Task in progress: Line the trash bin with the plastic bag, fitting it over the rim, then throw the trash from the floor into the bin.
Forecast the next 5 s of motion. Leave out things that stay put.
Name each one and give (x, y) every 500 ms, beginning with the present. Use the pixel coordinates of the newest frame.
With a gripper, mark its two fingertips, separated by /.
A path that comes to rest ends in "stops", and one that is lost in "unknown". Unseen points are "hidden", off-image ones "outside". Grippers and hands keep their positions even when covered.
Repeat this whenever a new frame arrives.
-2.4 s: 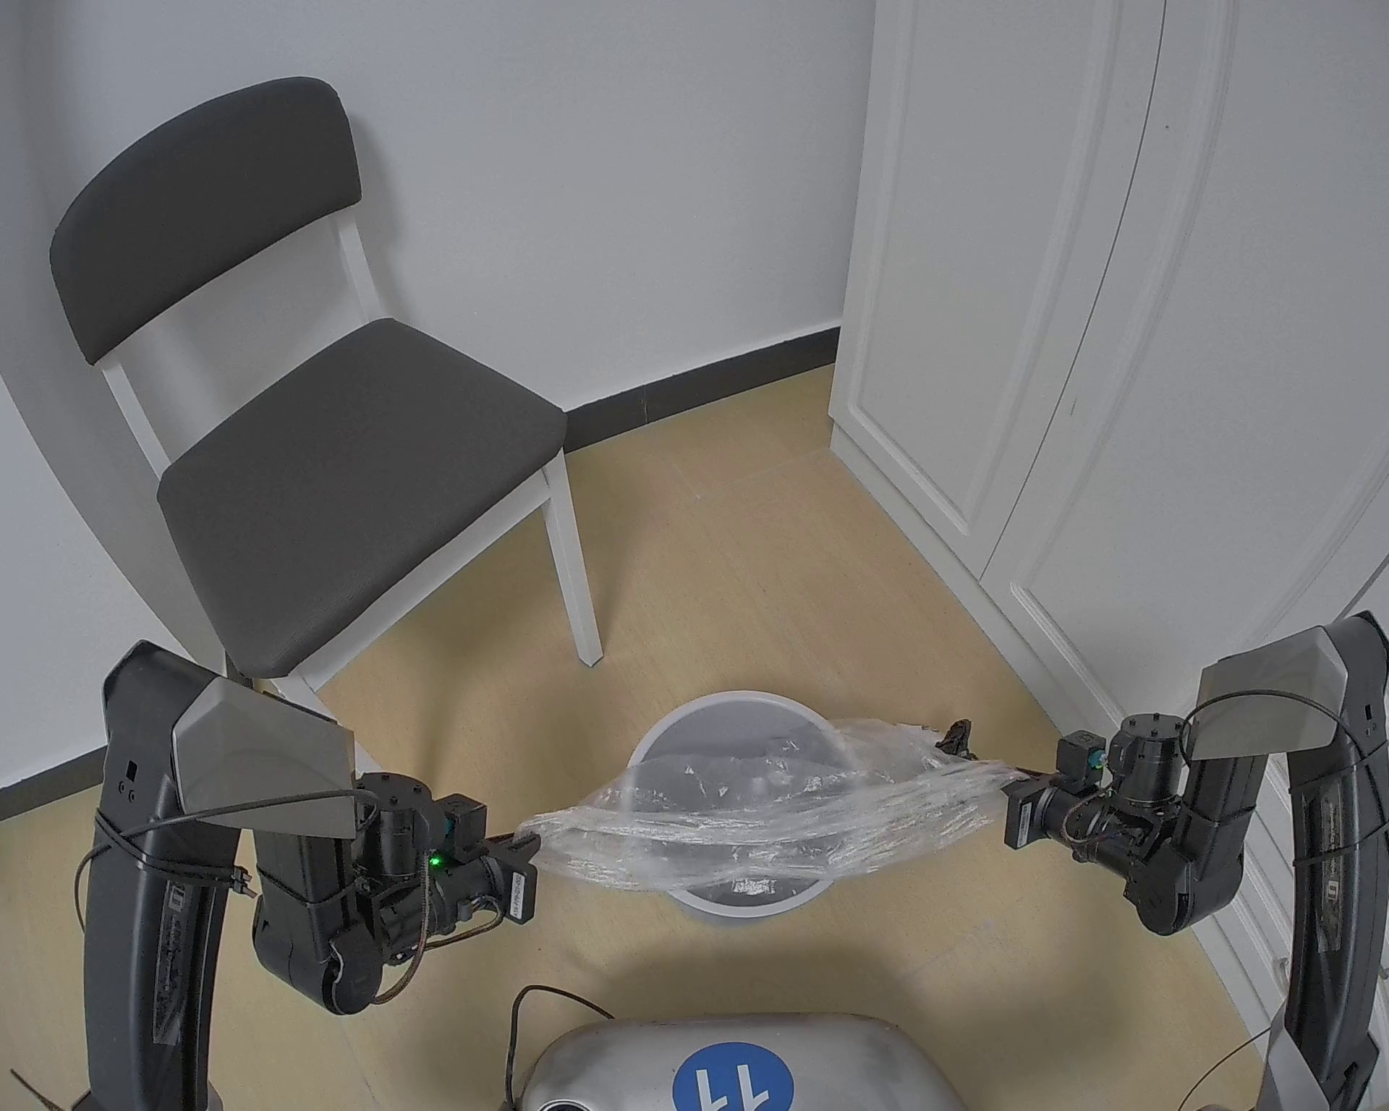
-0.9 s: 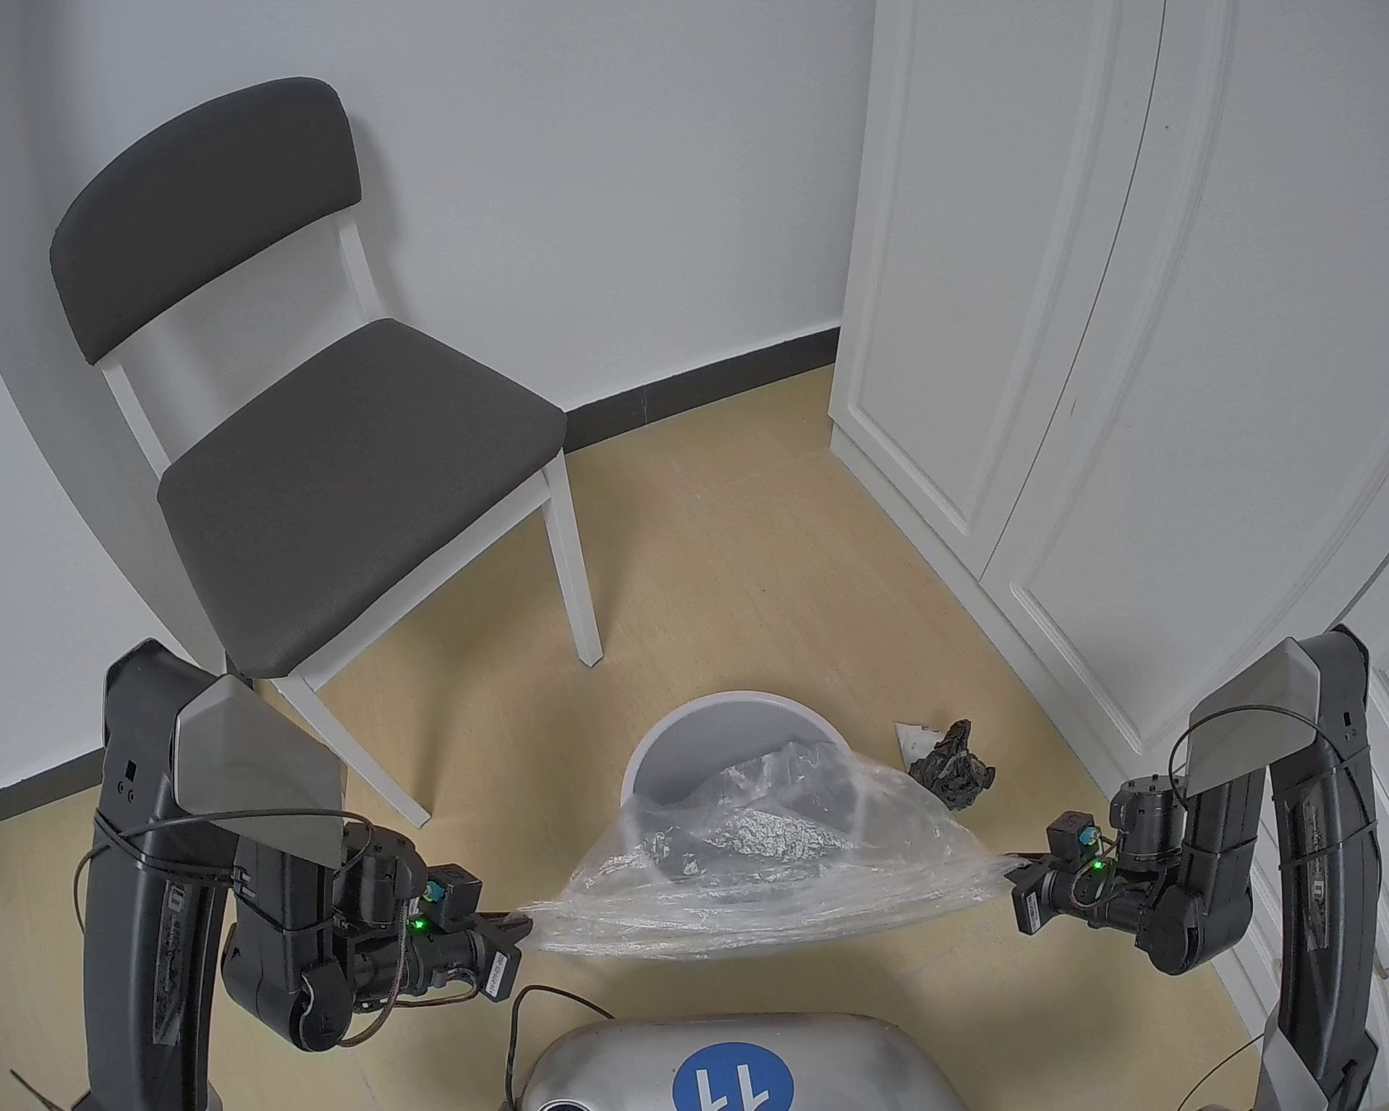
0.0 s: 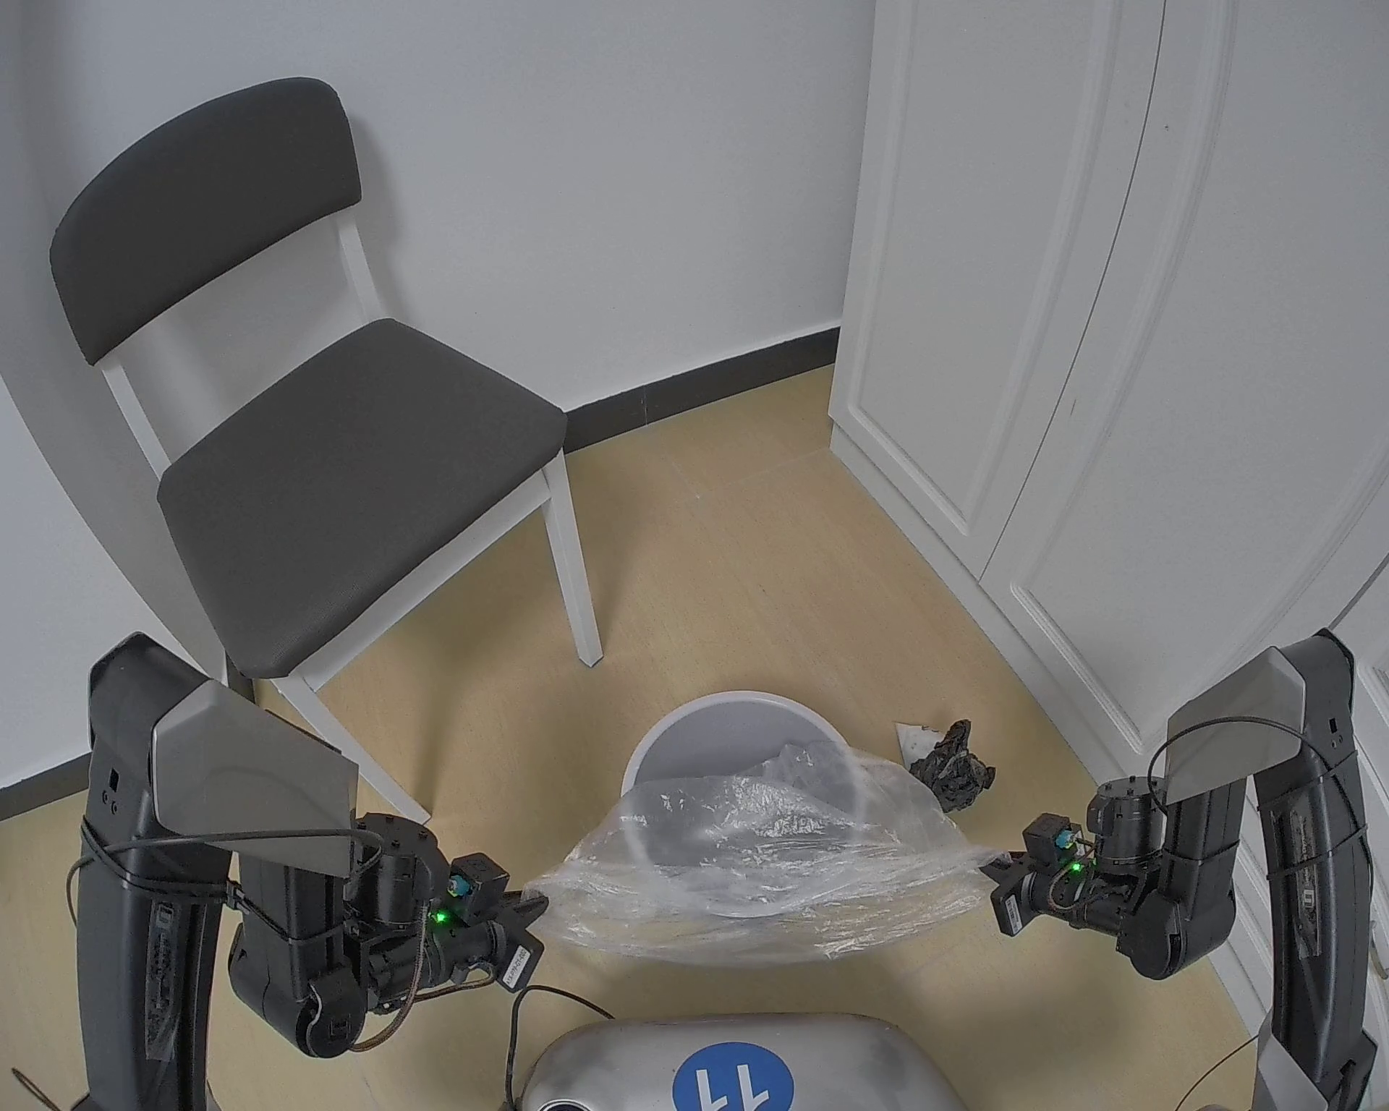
robot's left gripper: (537, 900)/(542, 904) (529, 895)/(534, 898) (507, 909)/(512, 912) (523, 918)/(527, 922) (522, 921)/(527, 924) (511, 922)/(516, 925) (509, 923)/(514, 927) (510, 921)/(515, 925) (510, 911)/(515, 915) (513, 895)/(518, 898) (514, 893)/(518, 896)
robot's right gripper: (983, 866)/(987, 863) (984, 864)/(988, 861) (984, 864)/(988, 861) (940, 901)/(1004, 838) (969, 933)/(996, 871) (1017, 895)/(1036, 849) (1018, 885)/(1038, 836) (901, 865)/(971, 796) (749, 923)/(808, 813) (744, 980)/(782, 875) (758, 968)/(797, 870)

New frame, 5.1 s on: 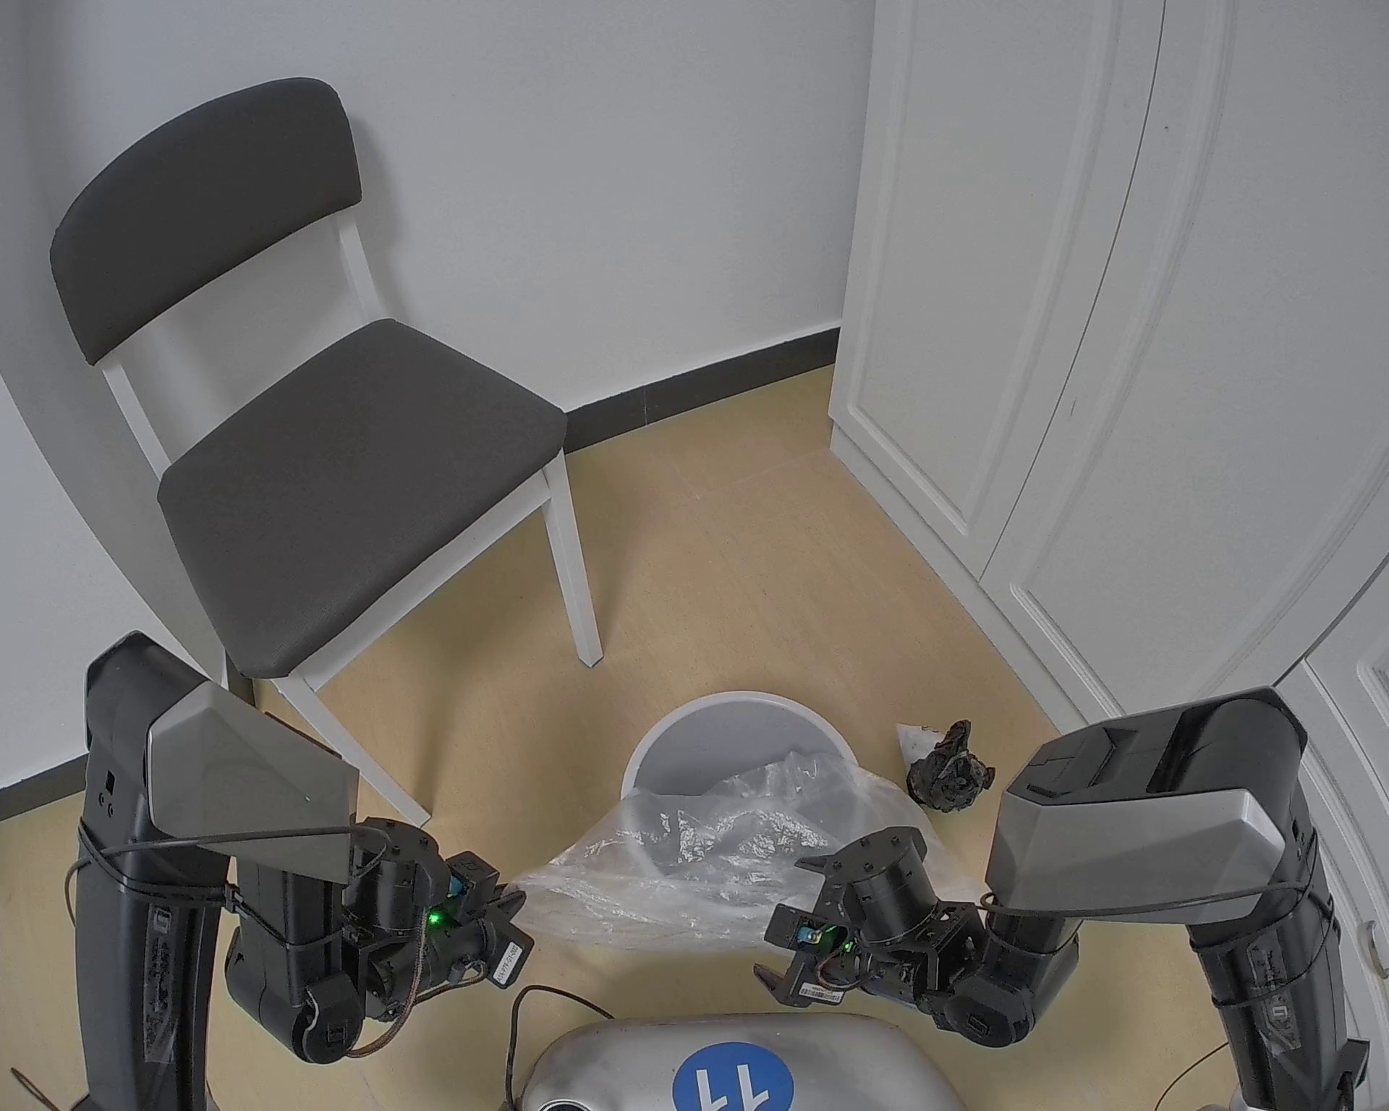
clear plastic bag: (753, 861) (753, 867) (751, 866) (745, 851) (738, 831) (729, 808) (726, 790) (723, 777) (724, 780) (725, 783) (727, 796)
robot's left gripper: (513, 893)/(519, 898) (470, 859)/(559, 921) (466, 858)/(555, 918) (465, 853)/(555, 913) (465, 831)/(558, 885) (488, 791)/(587, 832) (499, 782)/(600, 822) (512, 782)/(613, 819) (516, 784)/(616, 820) stops
robot's right gripper: (761, 965)/(800, 867) (768, 940)/(794, 877) (779, 904)/(781, 899) (772, 800)/(775, 795) (758, 682)/(762, 678) (735, 641)/(739, 638) (716, 611)/(721, 608) (706, 575)/(711, 573) (706, 587)/(711, 584) (676, 604)/(749, 574) (679, 682)/(767, 634)

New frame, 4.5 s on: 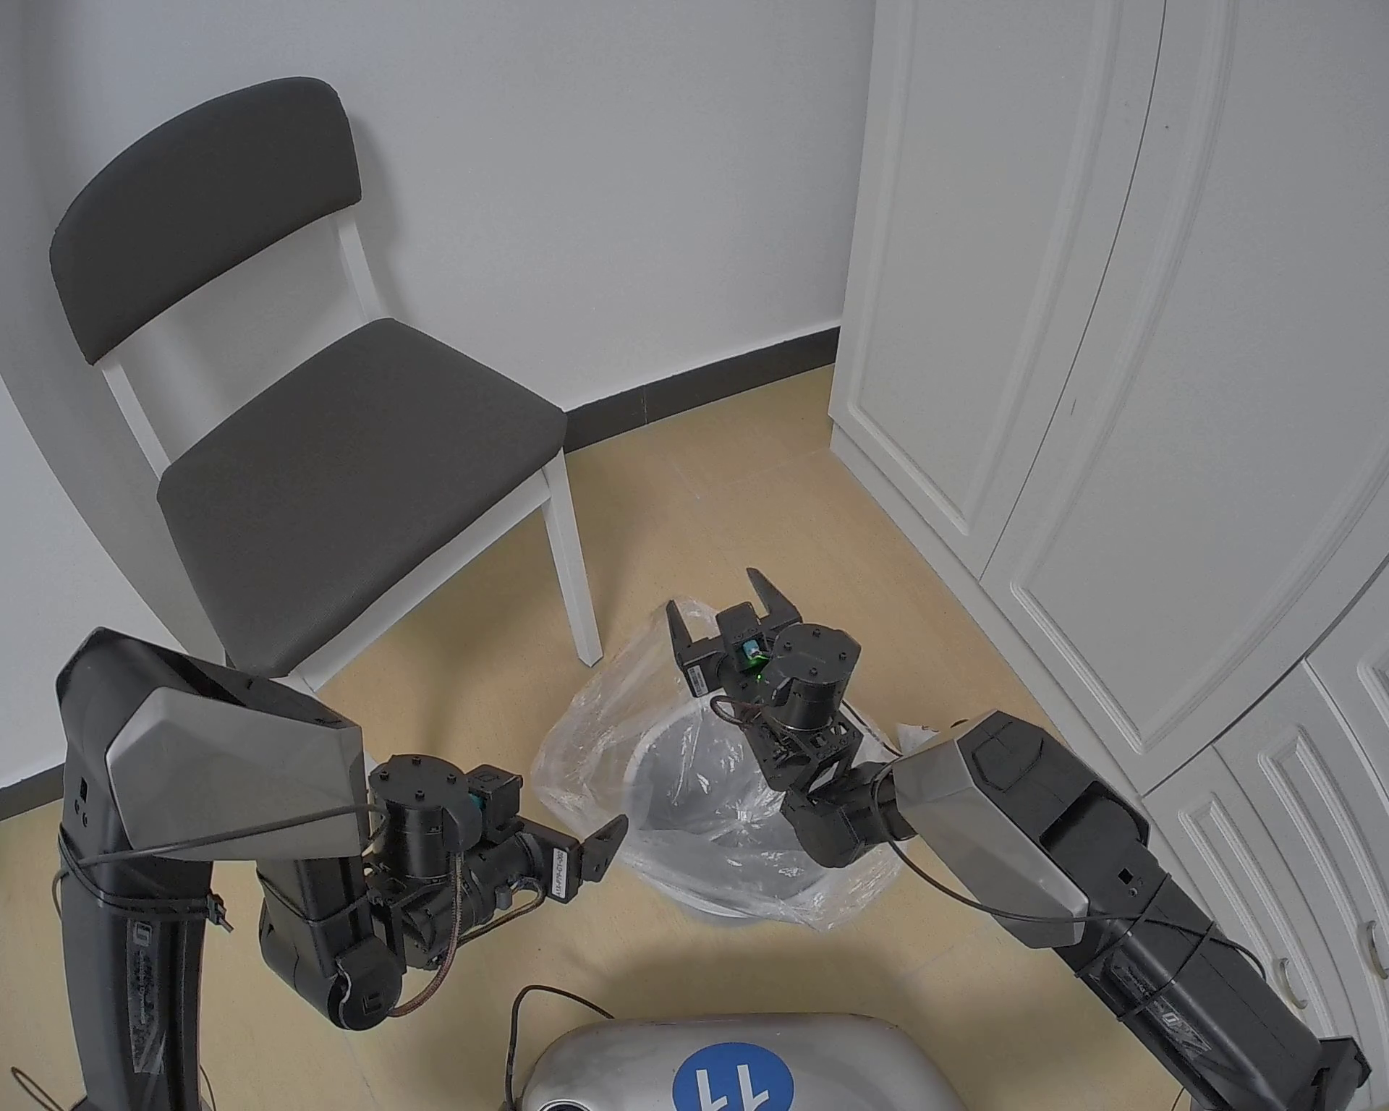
clear plastic bag: (725, 783) (727, 796) (730, 794) (732, 791) (734, 790) (738, 785) (745, 773) (751, 762) (748, 772) (745, 783) (744, 790)
robot's left gripper: (518, 783)/(619, 820) (525, 785)/(625, 822) (523, 777)/(627, 807) (518, 774)/(623, 802) (457, 752)/(565, 781) (473, 732)/(578, 760) (504, 721)/(606, 746) (500, 701)/(598, 716) (493, 710)/(587, 723) (491, 728)/(584, 742) (475, 750)/(567, 768)
robot's right gripper: (676, 604)/(749, 574) (679, 682)/(767, 634) (701, 652)/(802, 602) (716, 653)/(819, 602) (880, 809)/(976, 759) (890, 771)/(984, 738) (869, 742)/(960, 727) (885, 693)/(969, 691) (875, 706)/(955, 710) (873, 729)/(952, 732) (894, 749)/(975, 746)

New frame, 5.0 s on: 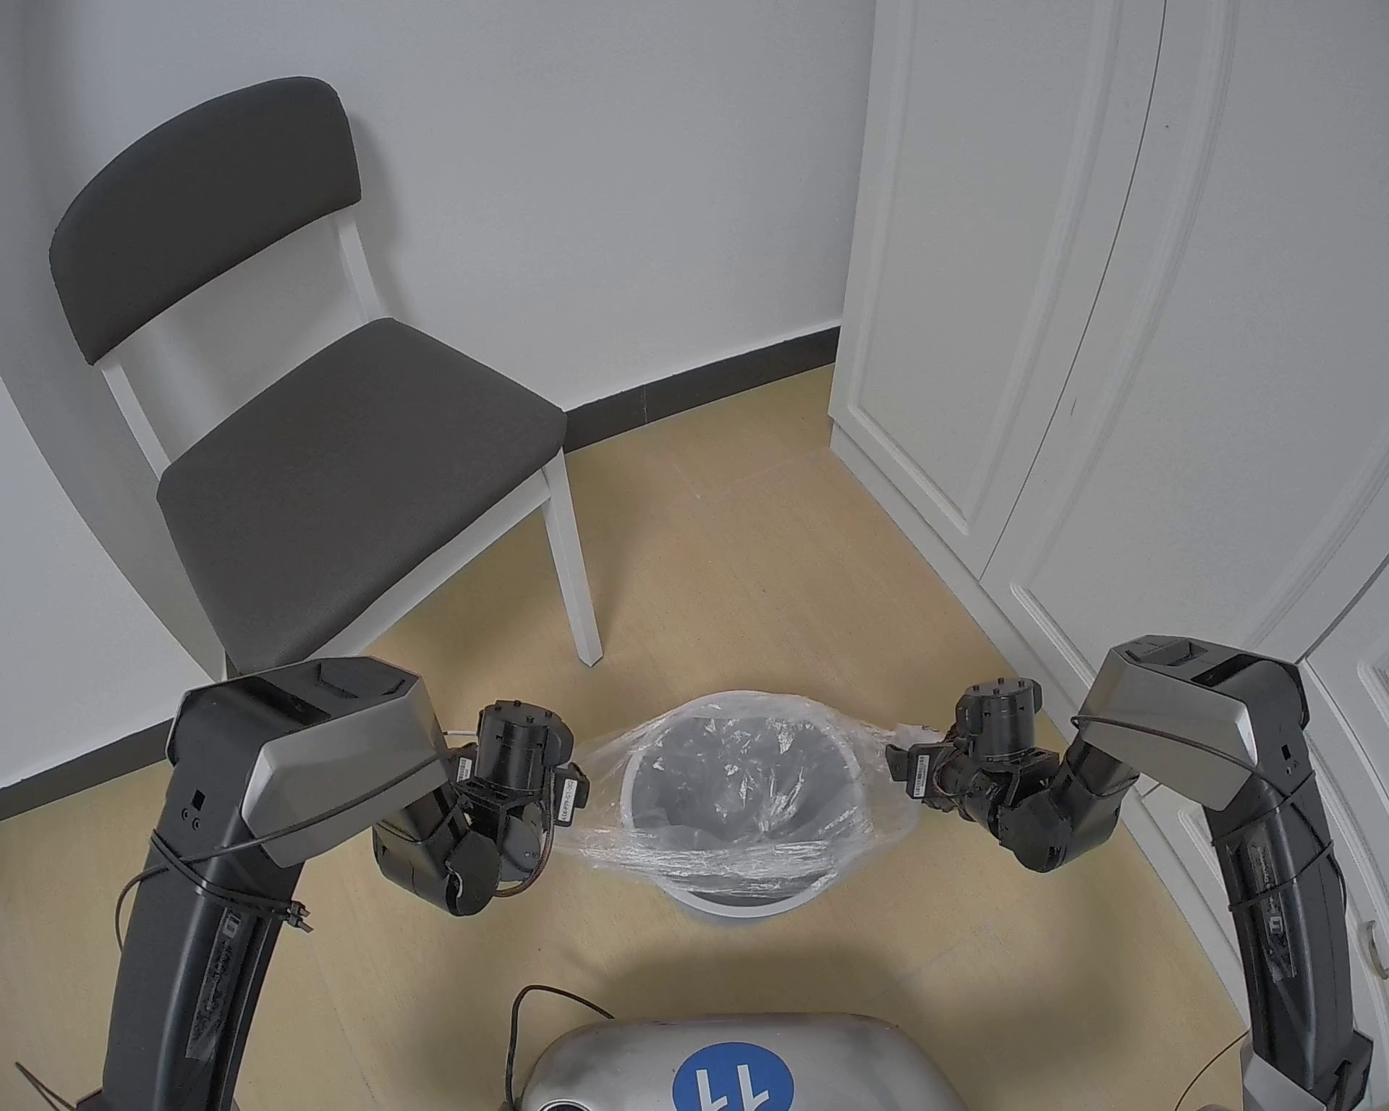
clear plastic bag: (744, 790) (740, 791) (740, 794) (742, 797) (733, 808) (730, 815) stops
robot's left gripper: (475, 750)/(567, 768) (466, 743)/(561, 765) (473, 732)/(572, 755) (519, 745)/(624, 775) (561, 781)/(666, 818) (584, 814)/(686, 855) (568, 845)/(664, 893) (540, 866)/(631, 920) (528, 884)/(617, 944) (532, 864)/(624, 923) (526, 828)/(623, 884)
robot's right gripper: (894, 749)/(975, 746) (901, 750)/(987, 736) (827, 782)/(918, 758) (807, 852)/(897, 815) (775, 911)/(864, 864) (730, 959)/(819, 903) (727, 961)/(817, 902) (767, 891)/(861, 838) (798, 882)/(887, 836) (852, 867)/(937, 822) (870, 845)/(952, 807)

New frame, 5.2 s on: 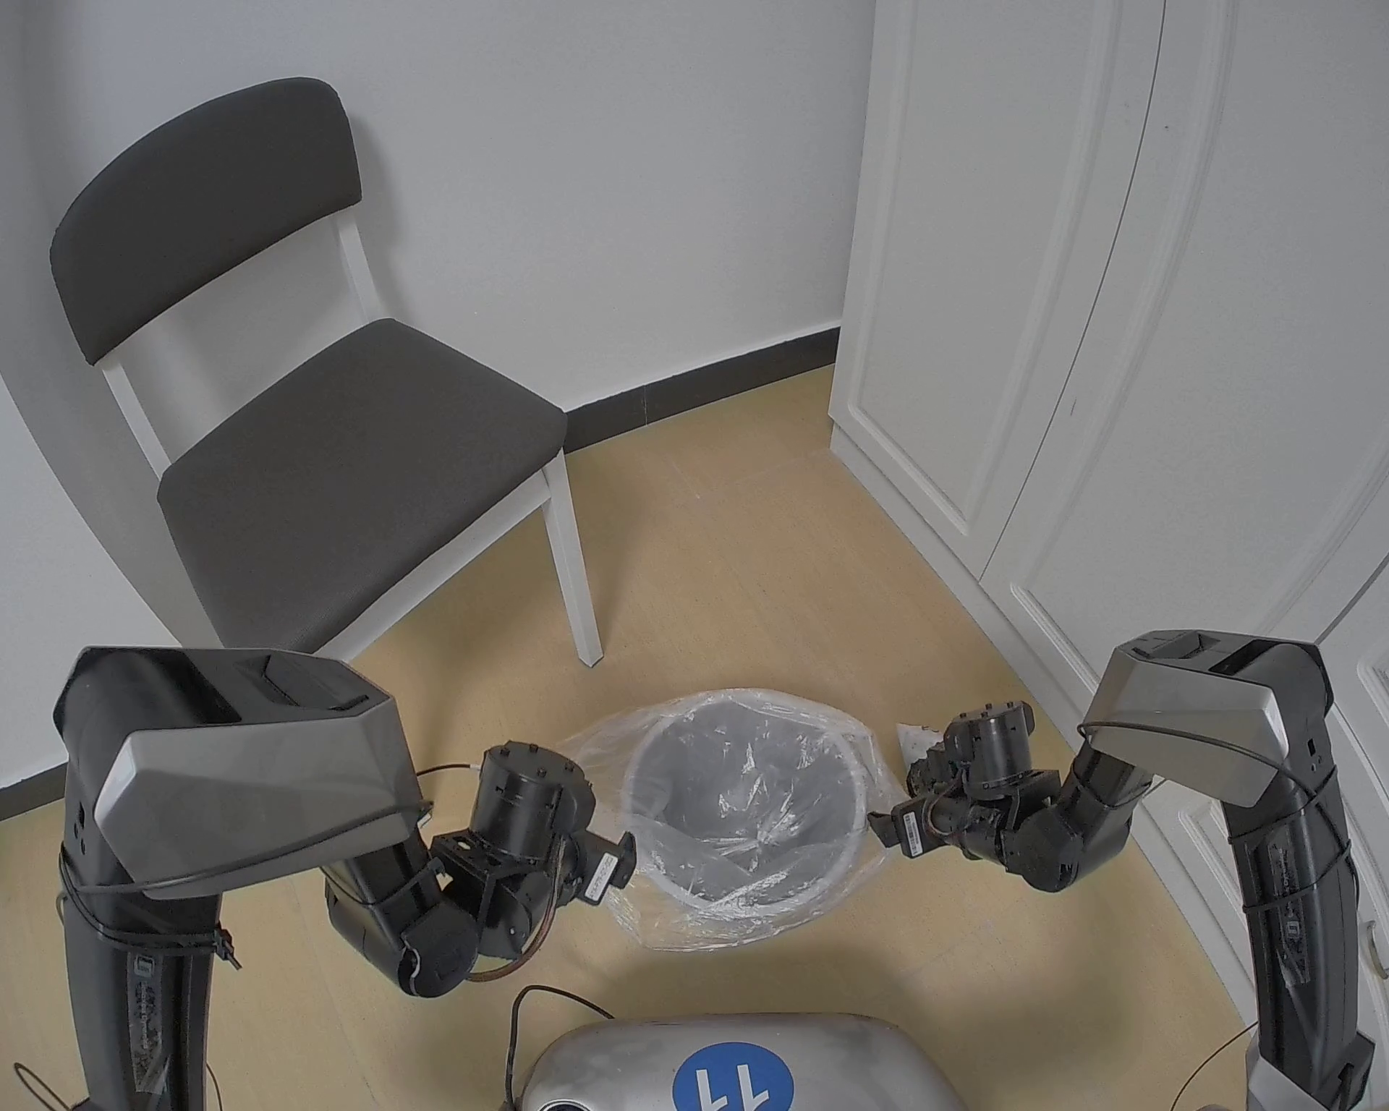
clear plastic bag: (725, 816) (721, 818) (727, 807) (731, 799) (732, 801) (734, 803) (734, 800) (732, 795) stops
robot's left gripper: (523, 787)/(623, 837) (504, 769)/(596, 811) (518, 748)/(603, 789) (515, 740)/(598, 778) (499, 746)/(587, 784) (516, 740)/(609, 781) (589, 711)/(685, 759) (626, 670)/(718, 715) (573, 649)/(661, 681) (583, 654)/(673, 680) (591, 640)/(683, 665)
robot's right gripper: (876, 817)/(956, 783) (858, 786)/(933, 755) (850, 774)/(924, 745) (845, 777)/(914, 743) (853, 783)/(920, 741) (862, 771)/(932, 728) (866, 734)/(941, 694) (859, 718)/(936, 681) (860, 700)/(938, 665) (820, 697)/(901, 667) (809, 710)/(888, 681)

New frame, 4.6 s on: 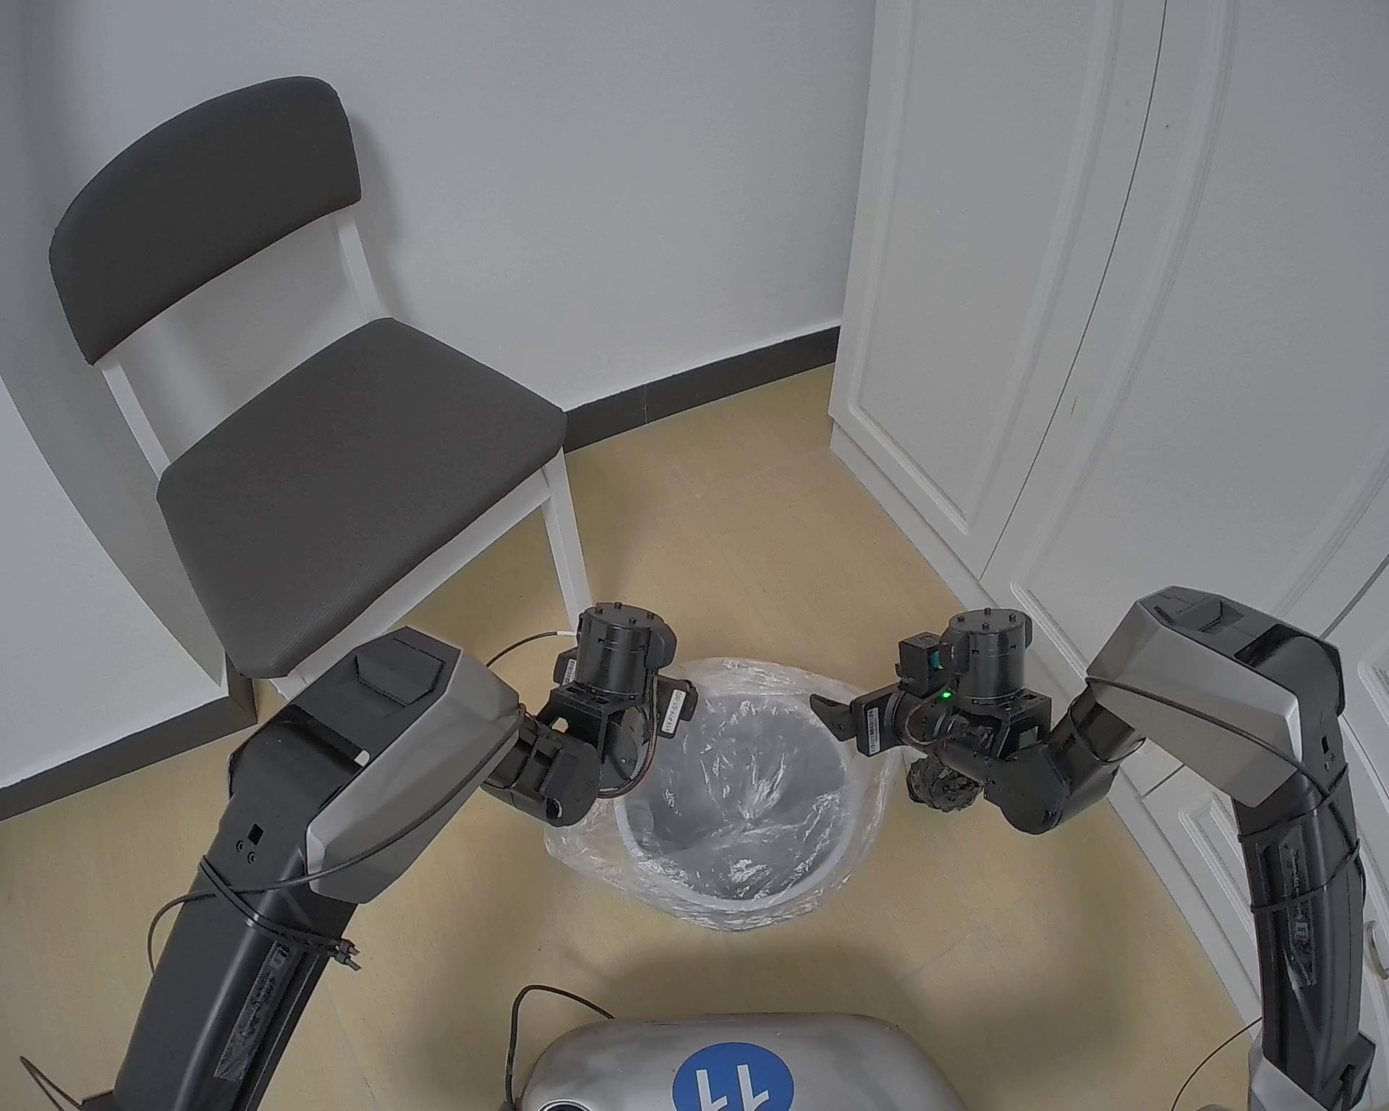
clear plastic bag: (727, 792) (725, 790) (725, 785) (720, 791) (716, 796) (725, 808) (732, 814) stops
robot's left gripper: (586, 653)/(677, 679) (591, 637)/(684, 662) (585, 630)/(677, 652) (576, 634)/(665, 654) (558, 651)/(645, 671) (557, 673)/(644, 692) (545, 707)/(632, 719) (534, 727)/(626, 736) (530, 730)/(624, 737) (537, 746)/(637, 756) (595, 801)/(703, 826)
robot's right gripper: (816, 700)/(897, 670) (810, 706)/(889, 677) (805, 672)/(882, 656) (798, 671)/(872, 661) (804, 683)/(876, 676) (819, 656)/(892, 654) (833, 663)/(911, 657) (792, 785)/(876, 751) (830, 791)/(912, 745) (880, 808)/(957, 751) (867, 855)/(941, 790)

